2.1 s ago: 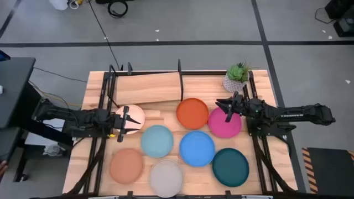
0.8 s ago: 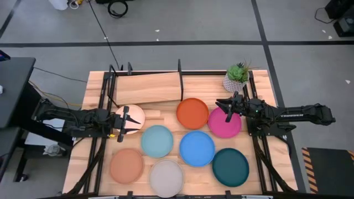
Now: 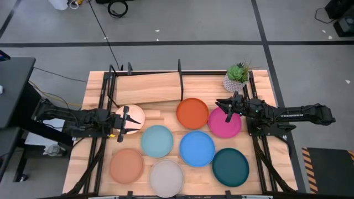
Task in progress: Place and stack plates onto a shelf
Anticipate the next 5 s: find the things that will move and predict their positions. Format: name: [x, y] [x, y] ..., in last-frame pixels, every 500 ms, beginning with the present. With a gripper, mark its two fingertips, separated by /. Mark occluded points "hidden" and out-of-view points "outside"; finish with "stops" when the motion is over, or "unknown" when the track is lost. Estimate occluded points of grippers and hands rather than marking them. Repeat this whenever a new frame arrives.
light blue plate: [157, 141] [157, 141] [157, 141] [157, 141] [157, 141] [157, 141] [157, 141] [157, 139] [160, 130] [157, 123] [161, 104]
robot's left gripper: [141, 124]/[140, 129] [139, 120]/[138, 125] [136, 117]/[135, 122] [133, 114]/[132, 119] [135, 115]/[134, 120] [133, 110]/[132, 115] stops
robot's right gripper: [215, 102]/[216, 99] [217, 98]/[218, 96] [205, 110]/[206, 108] [202, 127]/[201, 121] [187, 134]/[186, 128] [176, 144]/[172, 139] [176, 146]/[171, 142] [174, 142]/[173, 141] [175, 141]/[175, 140] [169, 131]/[169, 131] [169, 108]/[169, 108]

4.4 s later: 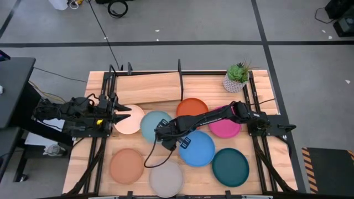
light blue plate: [157, 127] [160, 108] [164, 88] [165, 87] [165, 86] [165, 86] [165, 86] [165, 86] [164, 86] stops
orange plate: [192, 113] [192, 113] [192, 113] [192, 113] [192, 113] [192, 113] [192, 113] [193, 113] [190, 114] [182, 117] [181, 117]
robot's right gripper: [171, 136]/[171, 135] [169, 111]/[168, 111] [171, 101]/[170, 100] [171, 100]/[171, 98] [174, 116]/[173, 113] [174, 130]/[174, 127] [180, 127]/[179, 123] [186, 127]/[187, 122] [187, 128]/[187, 126] [183, 135]/[183, 134] [186, 132]/[185, 131]

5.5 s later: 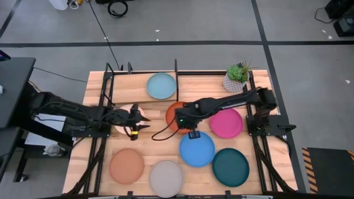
orange plate: [181, 117] [181, 117] [181, 117] [181, 117] [175, 117] [155, 115] [136, 98] [127, 89] stops
robot's left gripper: [151, 121]/[151, 126] [162, 123]/[162, 127] [171, 126]/[170, 130] [171, 125]/[169, 129] [169, 130]/[168, 130] [153, 128]/[153, 128] [140, 111]/[140, 111] [133, 98]/[134, 98] [135, 98]/[137, 101] [145, 123]/[147, 125] [140, 125]/[142, 128]
robot's right gripper: [186, 125]/[186, 124] [178, 121]/[177, 119] [181, 123]/[181, 121] [190, 123]/[190, 121] stops

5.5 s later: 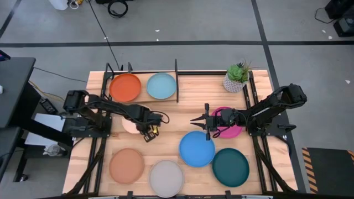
pale pink plate: [136, 119] [156, 102] [162, 86] stops
salmon plate: [127, 166] [127, 166] [127, 166] [127, 166] [127, 166] [127, 166] [127, 166] [127, 166] [127, 166] [126, 167] [136, 151]
robot's left gripper: [146, 131]/[146, 132] [159, 119]/[159, 119] [161, 98]/[161, 98] [162, 97]/[162, 99] [167, 91]/[168, 94] [171, 91]/[172, 94] [166, 104]/[166, 108] [143, 143]/[143, 147] [138, 150]/[137, 154] [132, 150]/[131, 152] [136, 136]/[136, 136]

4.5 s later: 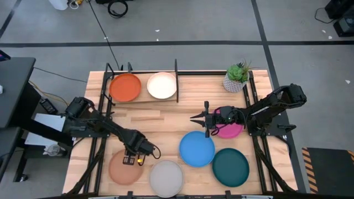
salmon plate: [126, 167] [136, 151] [145, 113] [152, 86] [159, 84] [162, 86] stops
robot's left gripper: [132, 150]/[131, 152] [136, 136]/[136, 136] [141, 99]/[141, 99] [138, 77]/[138, 77] [147, 78]/[147, 78] [150, 75]/[153, 77] [158, 82]/[160, 86] [158, 104]/[158, 109] [170, 128]/[168, 133] [167, 139]/[166, 144] [168, 140]/[166, 145]

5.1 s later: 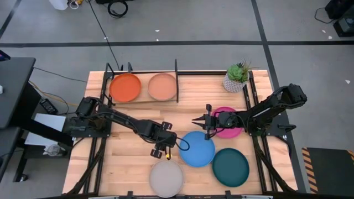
bright blue plate: [197, 149] [196, 148] [196, 148] [191, 141] [157, 118] [135, 89] [130, 86] [128, 85] stops
robot's left gripper: [168, 140]/[167, 145] [178, 145]/[175, 149] [183, 147]/[179, 150] [177, 147]/[177, 147] [152, 130]/[152, 131] [139, 104]/[139, 104] [133, 95]/[133, 95] [132, 96]/[133, 98] [138, 88]/[139, 91] [136, 89]/[137, 91] [151, 107]/[151, 110]

